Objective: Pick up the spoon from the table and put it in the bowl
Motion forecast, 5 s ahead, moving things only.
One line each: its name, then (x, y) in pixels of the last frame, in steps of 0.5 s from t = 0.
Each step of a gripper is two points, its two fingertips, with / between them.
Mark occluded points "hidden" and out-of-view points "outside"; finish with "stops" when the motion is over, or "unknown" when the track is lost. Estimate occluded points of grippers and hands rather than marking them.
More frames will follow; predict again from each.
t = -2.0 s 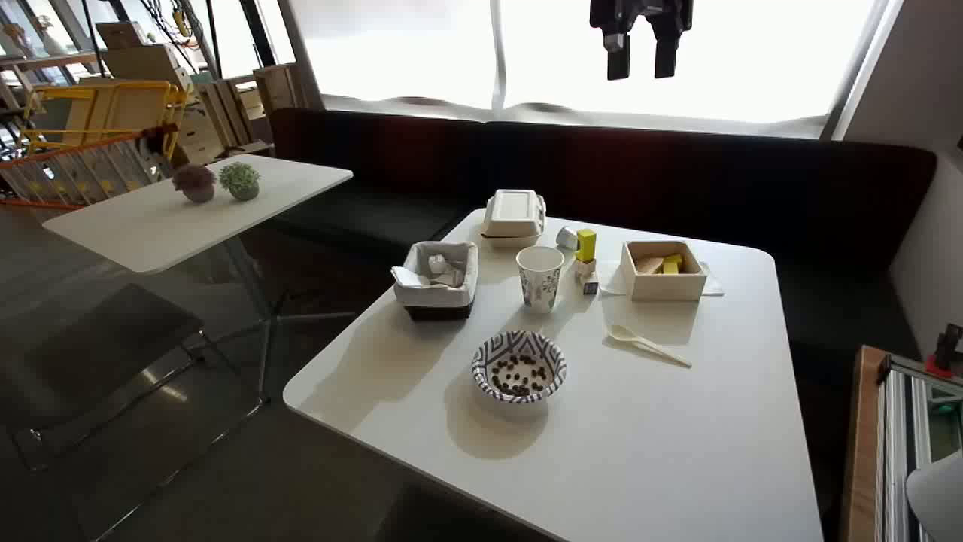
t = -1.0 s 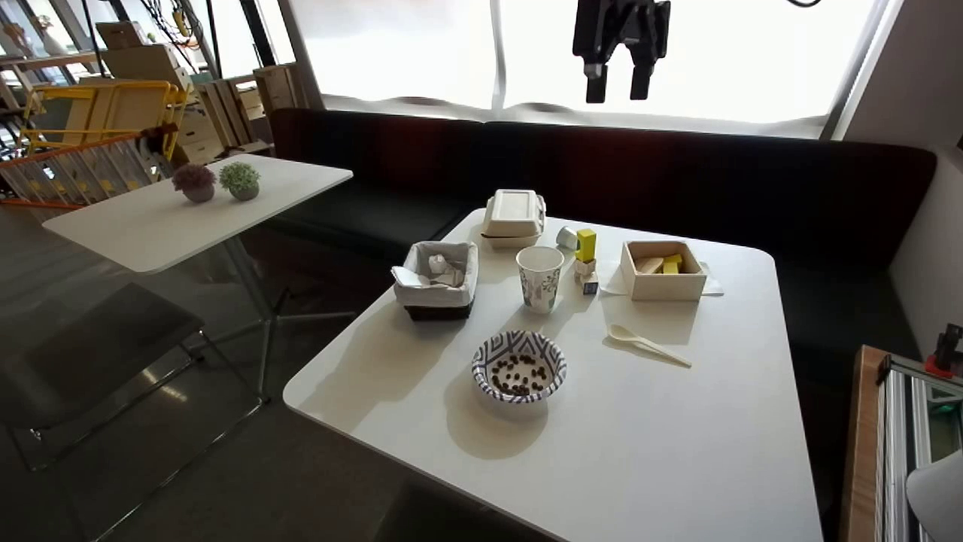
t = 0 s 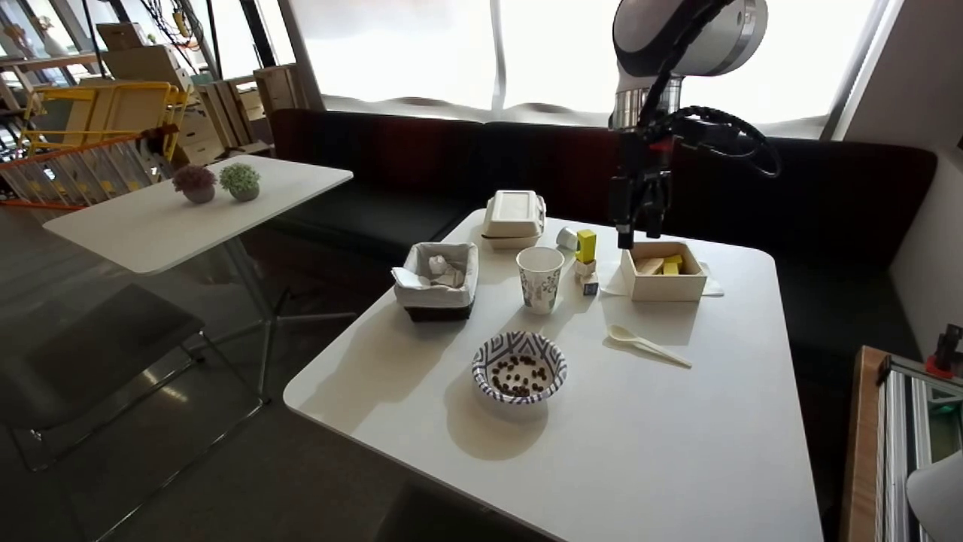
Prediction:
gripper: (653, 237)/(628, 248) (641, 254)/(617, 269) (646, 294)/(623, 313) (651, 303)/(628, 322) (654, 305)/(632, 325) stops

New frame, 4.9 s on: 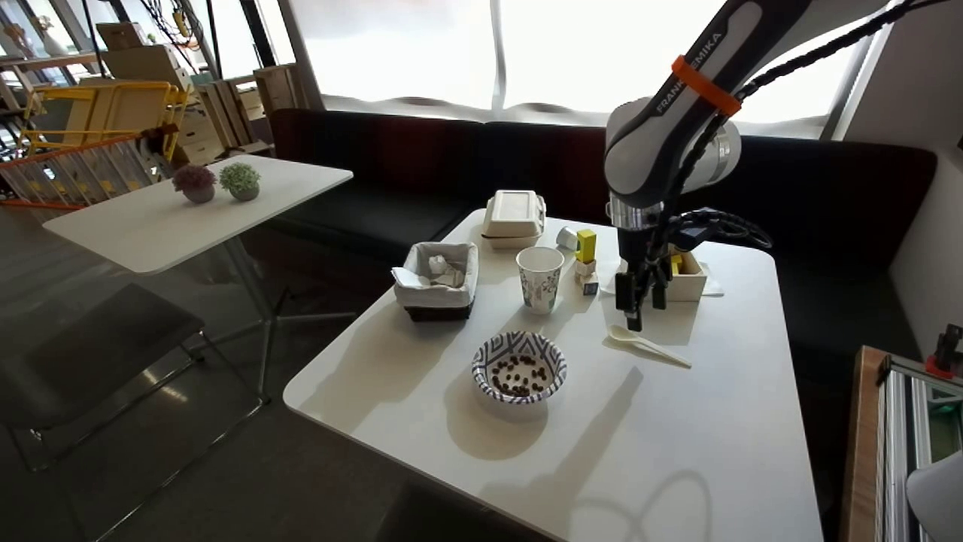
gripper: (658, 307)/(637, 328) (669, 312)/(645, 334) (674, 308)/(646, 336) (662, 289)/(637, 320) (657, 307)/(634, 339) (656, 318)/(637, 347) (658, 328)/(652, 338) (660, 329)/(656, 337) (663, 323)/(658, 337) (665, 320)/(660, 338) (666, 310)/(663, 330)

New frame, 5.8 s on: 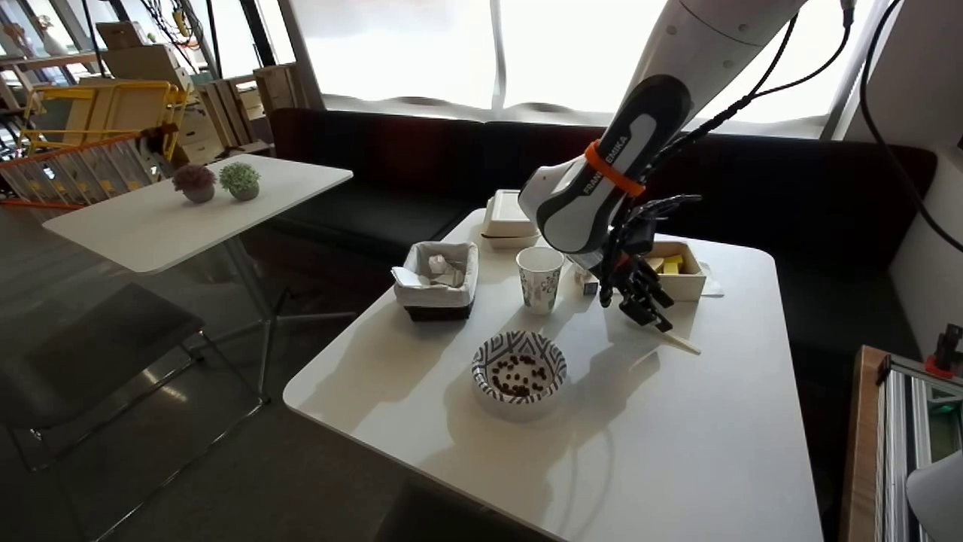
cream plastic spoon: (658, 333) (658, 333) (659, 333) (659, 333) (662, 337) (664, 345) (658, 346) (653, 348) (615, 343) (571, 337) (543, 339)
gripper: (669, 304)/(668, 326) (670, 307)/(670, 331) (668, 314)/(669, 335) (667, 319)/(668, 332) (667, 324)/(668, 329) (676, 342)/(677, 347) (671, 345)/(674, 350) (659, 342)/(661, 347) (634, 341)/(636, 347) (582, 328)/(585, 334) (554, 334)/(557, 339)

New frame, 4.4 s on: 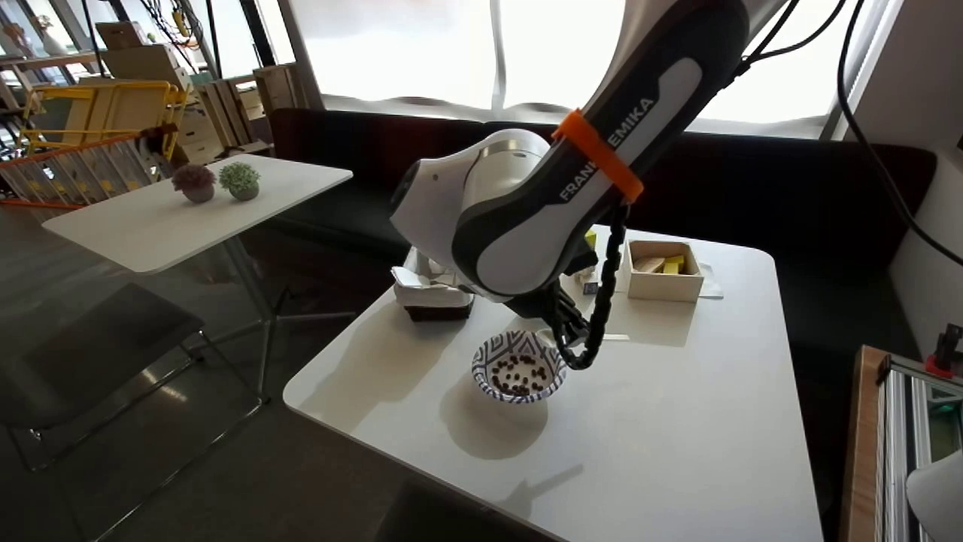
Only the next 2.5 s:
cream plastic spoon: (578, 337) (547, 338) (533, 350) (529, 363) stops
gripper: (591, 332)/(594, 337) (558, 332)/(560, 338) (544, 337)/(547, 343) (529, 328)/(540, 352) (493, 278)/(505, 317) (541, 267)/(547, 297)

